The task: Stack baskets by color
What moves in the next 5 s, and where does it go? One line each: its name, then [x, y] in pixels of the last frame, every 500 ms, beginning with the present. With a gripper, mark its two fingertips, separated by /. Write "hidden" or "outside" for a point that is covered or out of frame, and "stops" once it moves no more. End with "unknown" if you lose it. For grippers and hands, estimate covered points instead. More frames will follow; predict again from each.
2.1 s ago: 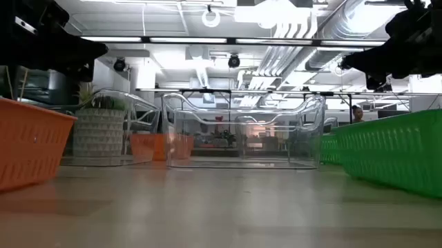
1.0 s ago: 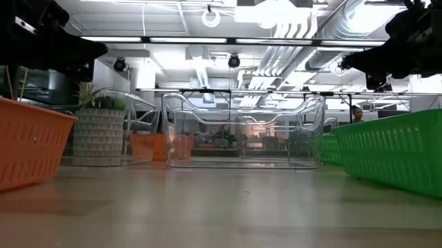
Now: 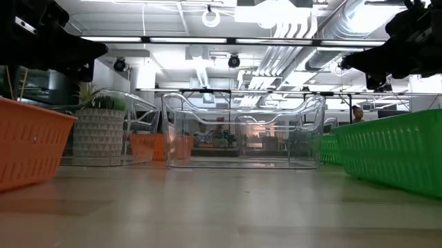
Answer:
robot's left gripper: [108, 51]/[108, 51] [108, 51]/[108, 51] [108, 51]/[108, 51] [108, 51]/[108, 51] [108, 51]/[108, 51] [108, 51]/[108, 51] [108, 51]/[108, 51] [108, 51]/[108, 51] [114, 33]/[114, 33] [139, 48]/[141, 43] [155, 55]/[161, 52]

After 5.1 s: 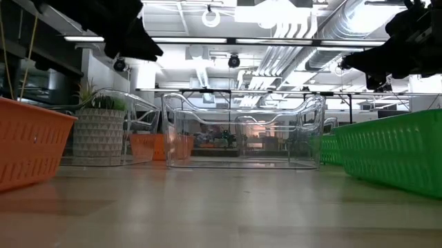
orange plastic basket: [26, 143] [26, 143] [26, 143] [26, 143] [26, 143] [24, 143] [21, 143] [63, 71] [154, 16] [181, 54] [169, 100]
robot's left gripper: [156, 59]/[162, 56] [164, 49]/[167, 43] [162, 11]/outside [117, 32]/[67, 27] [96, 118]/[35, 132] [102, 157]/[49, 171] [87, 164]/[83, 165] [142, 97]/[142, 97] outside [161, 66]/[161, 66] [146, 95]/[146, 95]

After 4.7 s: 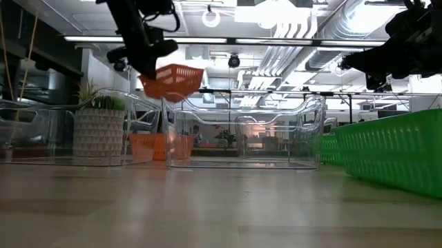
orange plastic basket: [171, 83] [167, 111] [166, 130] [166, 136] [166, 144] stops
robot's left gripper: [150, 81]/[150, 81] [145, 105]/[145, 105] [147, 122]/[147, 122] [147, 122]/[148, 123] [147, 119]/[155, 119] [188, 73]/[196, 69] outside [148, 4]/outside [142, 17]/[137, 4] stops
robot's right gripper: [345, 62]/[345, 62] [345, 62]/[345, 62] [345, 62]/[345, 62] [345, 62]/[345, 62] [345, 62]/[345, 62] [345, 62]/[345, 62] [345, 62]/[345, 62] [345, 62]/[345, 62] [345, 62]/[345, 62] [347, 25]/[347, 25] outside

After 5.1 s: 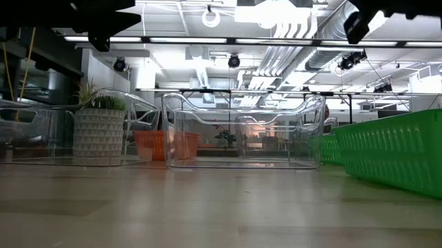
orange plastic basket: hidden hidden hidden hidden hidden hidden hidden [390, 48] [287, 39] [220, 45] [210, 48]
robot's left gripper: [142, 19]/[138, 7] [142, 22]/[138, 11] [142, 22]/[138, 11] [142, 22]/[138, 11] [142, 21]/[137, 9] [142, 20]/[136, 8] [142, 19]/[136, 7] [142, 18]/[136, 6] [145, 13]/outside [155, 48]/[159, 32] [168, 52]/[174, 36]
robot's right gripper: outside [387, 45]/[387, 45] outside outside outside outside outside [409, 47]/[409, 47] [289, 15]/[289, 15] [231, 23]/[231, 23] [223, 24]/[223, 24]

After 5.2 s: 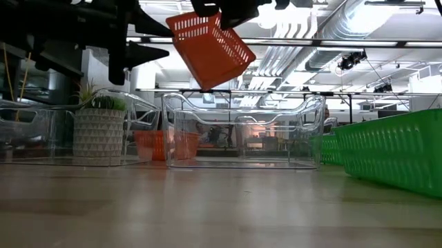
orange plastic basket: [211, 49] [213, 48] [207, 51] [200, 56] [196, 56] [192, 54] [184, 45] [182, 55] [180, 64] [177, 79] [174, 110]
robot's left gripper: [170, 52]/[175, 36] [166, 50]/[172, 37] [167, 58]/[174, 44] [164, 60]/[172, 47] [169, 66]/[174, 59] [171, 62]/[171, 62] [164, 51]/[164, 51] [155, 25]/[155, 25] [155, 32]/[155, 32] [165, 74]/[165, 74] [162, 98]/[162, 98]
robot's right gripper: [226, 26]/[226, 26] [230, 22]/[230, 22] [223, 30]/[223, 30] [215, 36]/[215, 36] [213, 34]/[213, 34] [205, 24]/[218, 24] outside [306, 27]/[319, 24] [307, 54]/[306, 60] [315, 66]/[315, 67] [314, 67]/[314, 67]

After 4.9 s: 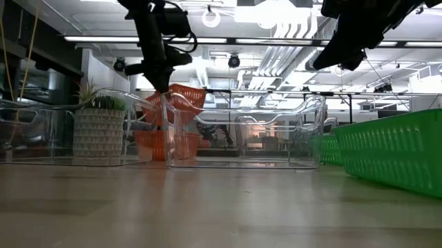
orange plastic basket: [174, 107] [173, 123] [170, 125] [171, 128] [172, 131] [173, 132] [173, 132] [173, 137] [173, 141] stops
robot's left gripper: [161, 95]/[161, 95] [163, 108]/[163, 108] [159, 108]/[159, 108] [160, 108]/[163, 108] [172, 92]/[179, 89] [185, 67]/[186, 66] [165, 87]/[165, 87] [161, 109]/[161, 109] [171, 87]/[171, 87] outside outside
robot's right gripper: [314, 66]/[314, 66] [314, 68]/[314, 68] [313, 68]/[313, 68] [312, 69]/[312, 69] [312, 69]/[312, 69] [311, 68]/[311, 68] [311, 68]/[311, 68] [309, 66]/[309, 66] [306, 65]/[306, 65] [294, 48]/[294, 48] [287, 33]/[287, 33]

